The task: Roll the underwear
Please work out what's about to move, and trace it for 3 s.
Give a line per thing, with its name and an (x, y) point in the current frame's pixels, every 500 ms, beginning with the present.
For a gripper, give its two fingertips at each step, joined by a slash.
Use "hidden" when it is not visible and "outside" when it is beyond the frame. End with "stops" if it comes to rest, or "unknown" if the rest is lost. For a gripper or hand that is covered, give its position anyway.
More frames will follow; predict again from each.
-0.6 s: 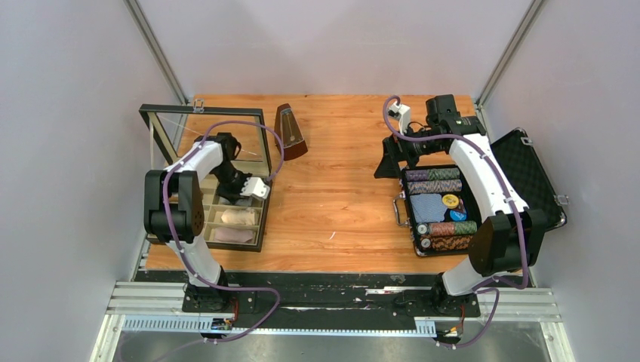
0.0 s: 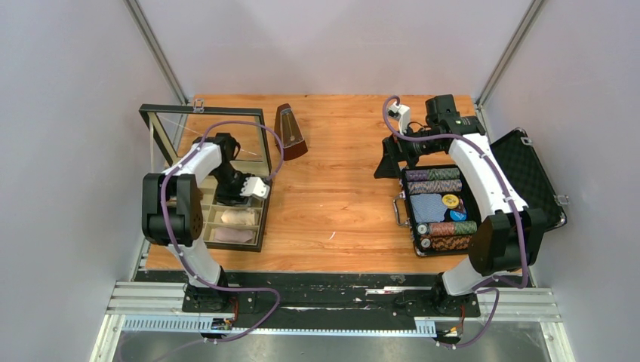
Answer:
robot's left gripper: (236, 195)/(231, 207) (229, 190)/(224, 204) (223, 187)/(219, 200) (227, 199)/(227, 201) (228, 204)/(228, 204) (230, 179)/(231, 182) (244, 198)/(244, 199)

